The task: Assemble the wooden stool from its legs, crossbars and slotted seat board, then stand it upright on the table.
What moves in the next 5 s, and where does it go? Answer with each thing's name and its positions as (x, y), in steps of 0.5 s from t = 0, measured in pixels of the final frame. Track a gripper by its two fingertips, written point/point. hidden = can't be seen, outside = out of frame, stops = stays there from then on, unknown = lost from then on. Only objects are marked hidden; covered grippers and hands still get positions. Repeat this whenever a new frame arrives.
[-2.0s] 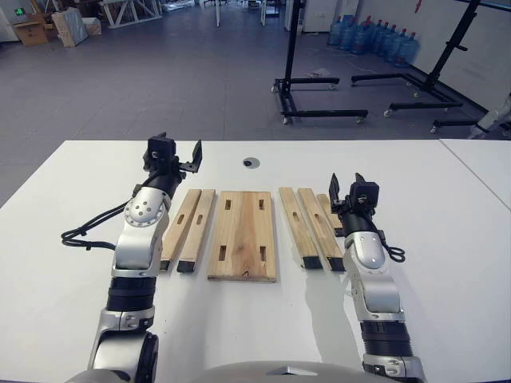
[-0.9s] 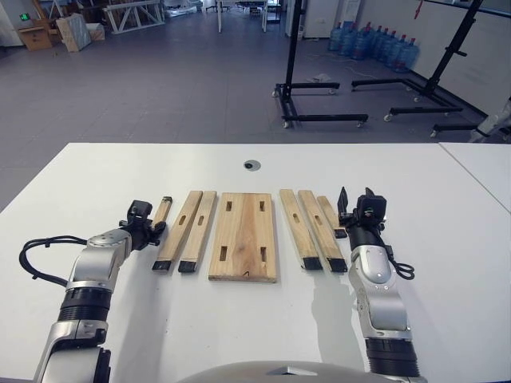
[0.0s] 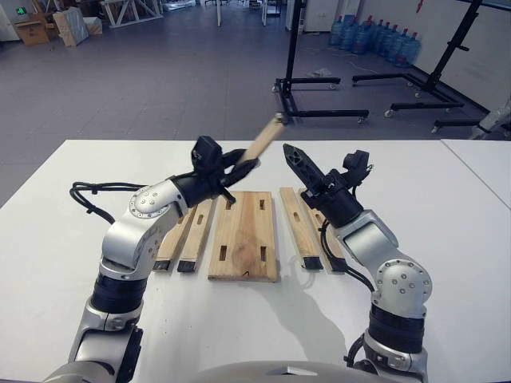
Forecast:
short wooden crossbar: (259, 144) (275, 170) (279, 168) (318, 202) (308, 202) (306, 203) stops
left gripper: (246, 150)/(259, 161) (264, 170)/(275, 182) (259, 168)/(271, 184) (187, 138)/(204, 141) (195, 148)/(211, 152) (197, 151)/(213, 155) (199, 154)/(215, 158) (204, 161)/(220, 166) (206, 162)/(222, 167) (208, 163)/(224, 167) (206, 168)/(222, 171)
right gripper: (284, 144)/(289, 150) (297, 135)/(296, 145) (303, 139)/(303, 148) (329, 177)/(337, 176) (318, 177)/(326, 176) (314, 180)/(322, 177) (310, 184)/(319, 179) (312, 162)/(324, 160) (295, 149)/(308, 147) (287, 140)/(301, 136) (300, 150)/(315, 147)

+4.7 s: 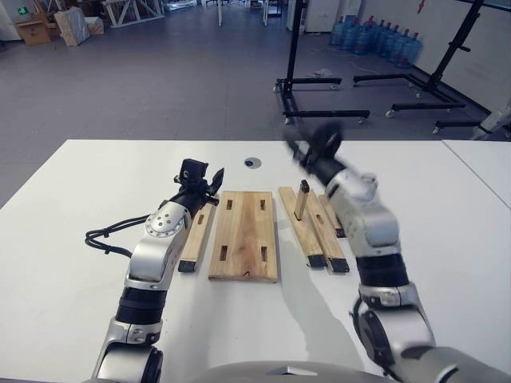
short wooden crossbar: (302, 200) (304, 202) (304, 203) (301, 203) (298, 203) (301, 201) (304, 180) (289, 149) (262, 155) (248, 168) (229, 180)
wooden leg with black tip: (301, 226) (302, 226) (302, 227) (299, 227) (297, 227) (300, 226) (302, 203) (283, 168) (248, 173) (231, 182) (206, 194)
left gripper: (208, 164)/(224, 168) (204, 171)/(220, 174) (201, 175)/(217, 178) (200, 175)/(216, 178) (200, 175)/(216, 178) (201, 175)/(217, 178) (215, 167)/(227, 168) (235, 152)/(240, 147) (227, 144)/(233, 135) (207, 147)/(214, 137) (181, 161)/(189, 152)
right gripper: (285, 136)/(300, 132) (310, 159)/(325, 157) (319, 186)/(335, 183) (303, 218)/(323, 213) (287, 251)/(311, 243) (295, 245)/(317, 239) (301, 222)/(322, 216) (288, 195)/(307, 186) (261, 205)/(278, 191) (262, 210)/(280, 197) (279, 209)/(300, 198)

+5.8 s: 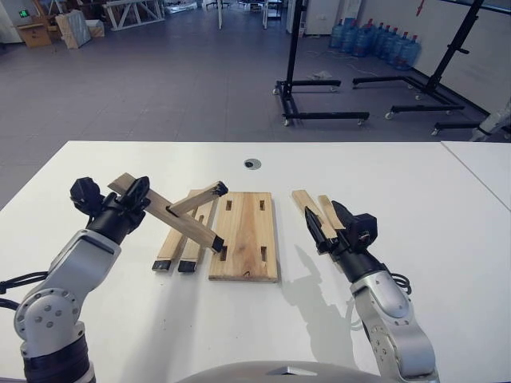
short wooden crossbar: (197, 199) (211, 211) (224, 222) (236, 229) (240, 218) (244, 210) (244, 210) (244, 210) (244, 210) (244, 210) (262, 214)
wooden leg with black tip: (165, 211) (177, 212) (189, 213) (200, 212) (205, 203) (208, 195) (209, 195) (209, 195) (208, 195) (208, 195) (223, 202)
wooden leg with black tip: (178, 230) (179, 230) (179, 230) (179, 230) (178, 229) (178, 229) (179, 228) (180, 227) (187, 192) (201, 136) (246, 130)
slotted wooden seat board: (244, 235) (245, 236) (246, 237) (247, 236) (250, 227) (252, 220) (252, 221) (252, 221) (252, 220) (252, 219) (262, 221)
left gripper: (139, 183)/(148, 177) (154, 183)/(167, 179) (170, 183)/(187, 180) (177, 181)/(198, 179) (154, 171)/(175, 170) (138, 170)/(158, 170) (147, 202)/(165, 205) (156, 235)/(173, 241) (167, 198)/(182, 203) (178, 138)/(195, 145) (219, 126)/(235, 140)
right gripper: (306, 207)/(332, 200) (304, 204)/(330, 198) (302, 202)/(329, 196) (301, 200)/(327, 194) (300, 200)/(326, 193) (299, 200)/(326, 193) (299, 201)/(325, 195) (299, 202)/(325, 197) (301, 198)/(328, 192) (314, 152)/(324, 158) (322, 116)/(315, 134)

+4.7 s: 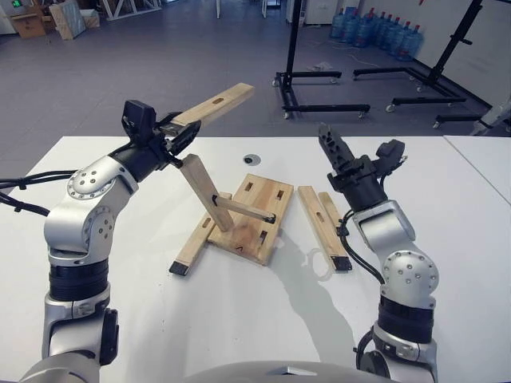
short wooden crossbar: (244, 210) (274, 216) (273, 216) (274, 217) (275, 217) (275, 217) (279, 220) (287, 218) (293, 215) (296, 215) (297, 214)
wooden leg with black tip: (208, 195) (234, 207) (233, 207) (235, 208) (234, 208) (234, 211) (239, 219) (250, 220) (260, 220) (267, 221) (268, 221)
wooden leg with black tip: (208, 110) (271, 144) (274, 140) (286, 143) (311, 141) (338, 144) (352, 160) (354, 173) (343, 189) (334, 198) (334, 195)
slotted wooden seat board: (252, 219) (268, 222) stops
left gripper: (183, 113)/(201, 121) (244, 135)/(257, 153) (246, 130)/(260, 148) (256, 137)/(268, 157) (255, 126)/(271, 149) (244, 128)/(260, 155) (234, 186)/(240, 214) (243, 199)/(250, 223) (254, 201)/(264, 223) (259, 202)/(272, 224) (261, 202)/(273, 224)
right gripper: (322, 123)/(320, 136) (323, 111)/(311, 132) (319, 136)/(312, 154) (321, 122)/(316, 146) (340, 117)/(335, 140) (362, 122)/(359, 141) (368, 138)/(369, 150) (357, 153)/(366, 156) (337, 172)/(353, 172) (324, 184)/(344, 185) (323, 181)/(344, 182)

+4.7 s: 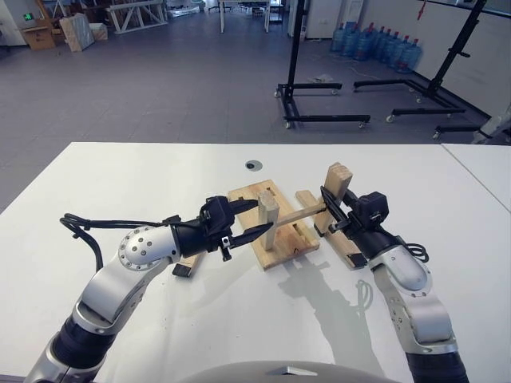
short wooden crossbar: (297, 215) (297, 213) (296, 214) (295, 214) (293, 214) (293, 214) (292, 214) (291, 211) (291, 207) (291, 205) (291, 203)
wooden leg with black tip: (333, 199) (335, 192) (333, 194) (332, 195) (330, 195) (329, 195) (327, 195) (324, 188) (325, 183) (324, 180) (324, 178)
right gripper: (322, 186)/(343, 187) (324, 177)/(346, 179) (323, 179)/(344, 181) (321, 182)/(343, 183) (320, 183)/(342, 185) (320, 184)/(341, 186) (317, 184)/(339, 186) (313, 177)/(335, 178) (312, 172)/(335, 172) (313, 169)/(335, 167) (314, 166)/(335, 163)

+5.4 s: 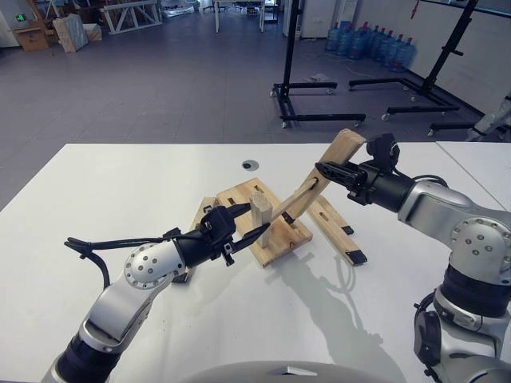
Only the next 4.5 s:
short wooden crossbar: (291, 201) (291, 203) (291, 204) (290, 205) (288, 204) (286, 204) (276, 208) (269, 210) (259, 203) (255, 199)
wooden leg with black tip: (262, 220) (262, 220) (262, 220) (261, 220) (259, 218) (257, 216) (246, 217) (237, 219) (223, 207) (217, 200)
wooden leg with black tip: (323, 176) (323, 179) (322, 182) (320, 184) (317, 183) (316, 185) (310, 190) (304, 192) (297, 189) (292, 187)
slotted wooden seat board: (263, 221) (263, 221) (263, 221) (263, 221) (262, 220) (260, 218) (254, 219) (250, 220) (248, 213) (248, 207)
left gripper: (254, 204)/(270, 223) (254, 204)/(270, 223) (254, 204)/(270, 223) (253, 204)/(269, 223) (251, 203)/(268, 222) (249, 200)/(266, 219) (247, 199)/(263, 223) (240, 176)/(263, 211) (213, 132)/(248, 166) (202, 111)/(242, 137)
right gripper: (315, 164)/(335, 160) (315, 168)/(335, 163) (315, 172)/(335, 166) (313, 175)/(333, 168) (310, 174)/(329, 167) (309, 176)/(327, 172) (299, 186)/(318, 182) (300, 158)/(313, 158) (295, 136)/(306, 138) (278, 129)/(296, 125)

